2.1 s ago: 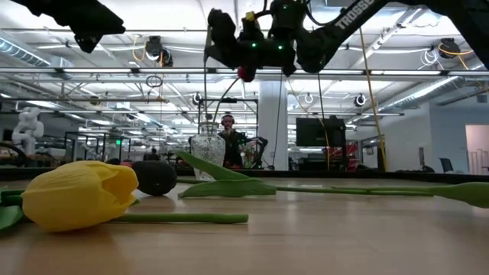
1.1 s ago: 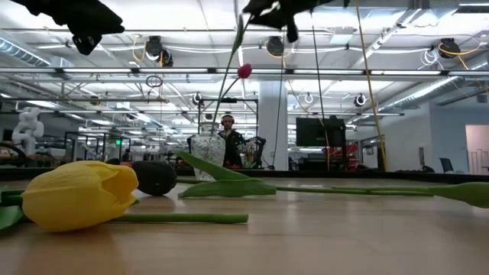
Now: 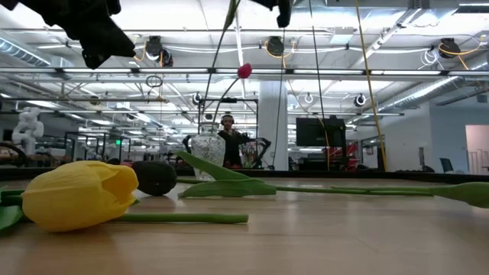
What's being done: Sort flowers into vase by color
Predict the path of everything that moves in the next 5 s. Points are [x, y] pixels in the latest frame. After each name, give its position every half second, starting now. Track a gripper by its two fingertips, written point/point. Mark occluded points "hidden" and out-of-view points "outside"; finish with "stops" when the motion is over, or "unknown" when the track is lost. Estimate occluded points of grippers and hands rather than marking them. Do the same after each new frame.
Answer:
clear glass vase: [208, 155] [206, 154] [201, 154] [190, 154] stops
pink tulip with curved stem: [219, 109] [214, 108] [203, 105] [184, 102] stops
black tulip: [225, 29] [218, 55] [206, 81] [206, 89] stops
robot's left gripper: [134, 54]/[133, 48] [129, 62]/[127, 56] [129, 61]/[127, 55] [129, 61]/[127, 56] [129, 63]/[128, 57] [142, 64]/[140, 56] [52, 135]/[35, 129] outside outside [45, 176]/[21, 178] [54, 206]/[30, 211]
robot's right gripper: outside [237, 17]/[239, 21] [212, 57]/[216, 62] [215, 51]/[225, 64] [281, 35]/[292, 51] [371, 56]/[382, 64] [403, 56]/[408, 64] [421, 31]/[426, 44] [425, 21]/[428, 36] stops

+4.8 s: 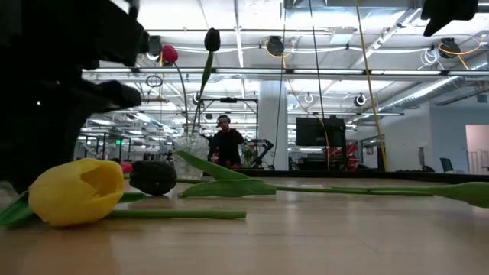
pink tulip with curved stem: [183, 102] [183, 102] [183, 102] [184, 103] [186, 104] [193, 107] [201, 108] stops
yellow tulip: [68, 195] [87, 190] [177, 52] hidden hidden hidden hidden hidden hidden hidden hidden
light pink tulip: [95, 214] [96, 212] [107, 201] stops
robot's left gripper: [54, 189]/[30, 193] [41, 221]/[32, 223] [186, 46]/[186, 46] outside outside outside outside outside outside outside outside
robot's right gripper: [423, 22]/[426, 37] [423, 22]/[426, 37] [423, 22]/[425, 37] [419, 24]/[423, 38] [415, 26]/[420, 39] [413, 26]/[421, 39] [416, 25]/[423, 38] [420, 23]/[426, 37] [421, 23]/[425, 37] [389, 5]/[391, 23] [317, 4]/[316, 27]

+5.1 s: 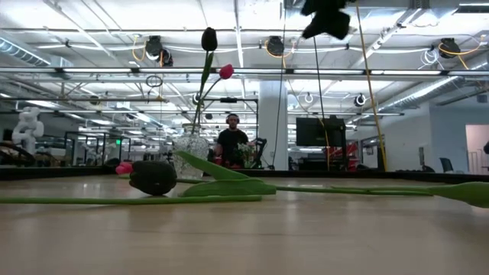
black tulip: [243, 183] [243, 183] [243, 183] [244, 183] [245, 163] [239, 77] [243, 22] [235, 37] [220, 60] [211, 68] [206, 85]
green tulip stem with leaf: [443, 192] [443, 192] [443, 192] [443, 192] [444, 183] [452, 187] [457, 192] stops
robot's left gripper: outside [148, 12]/[146, 5] [112, 38]/[109, 32] [110, 40]/[108, 35] [119, 42]/[116, 37] [127, 27]/[124, 21] [136, 29]/[135, 25] [134, 39]/[133, 35] [133, 44]/[132, 41] stops
robot's right gripper: [302, 15]/[303, 36] [233, 40]/[236, 57] [228, 109]/[226, 121] [229, 179]/[228, 183] [223, 189]/[223, 189] [217, 56]/[217, 56] [227, 2]/[227, 2] [232, 18]/[232, 18] [225, 34]/[225, 34] [217, 41]/[217, 41] [208, 62]/[209, 64]

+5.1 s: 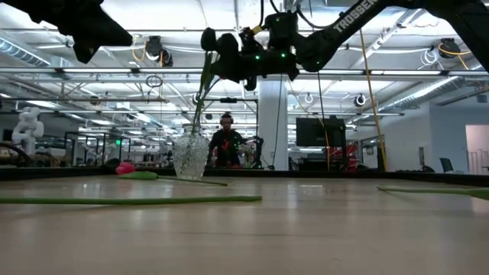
black tulip: [205, 89] [203, 100] stops
light pink tulip: [107, 201] [107, 201] [107, 201] [107, 201] [107, 201] [107, 201] [107, 201] [107, 201] [107, 201] [107, 201] [95, 199]
robot's left gripper: [132, 43]/[132, 39] [131, 43]/[131, 39] [129, 43]/[129, 39] [140, 64]/[141, 60] [166, 79]/[168, 75] [191, 84]/[194, 80] [172, 103]/[178, 100] [59, 111]/[67, 107] [26, 114]/[31, 110] [19, 159]/[16, 152] outside
robot's right gripper: [207, 66]/[209, 68] [201, 71]/[207, 78] [228, 69]/[234, 75] [293, 63]/[302, 68] [339, 47]/[346, 54] [367, 59]/[374, 71] [369, 85]/[375, 95] stops

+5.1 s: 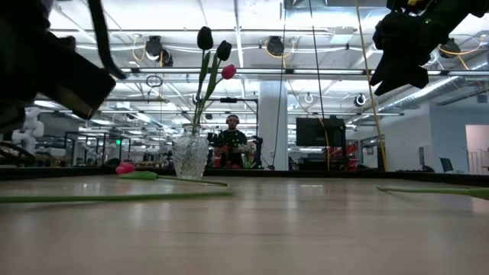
light pink tulip: [92, 199] [118, 53] [206, 32] [294, 11] [295, 17] [296, 21] hidden hidden hidden hidden hidden
robot's left gripper: outside [173, 78]/[174, 77] outside outside outside [295, 4]/outside outside outside outside outside outside
robot's right gripper: [369, 85]/[374, 95] [359, 71]/[358, 77] [348, 6]/[340, 3] [317, 6]/outside [290, 13]/[287, 9] [288, 13]/[288, 13] [315, 27]/[315, 27] outside outside outside outside

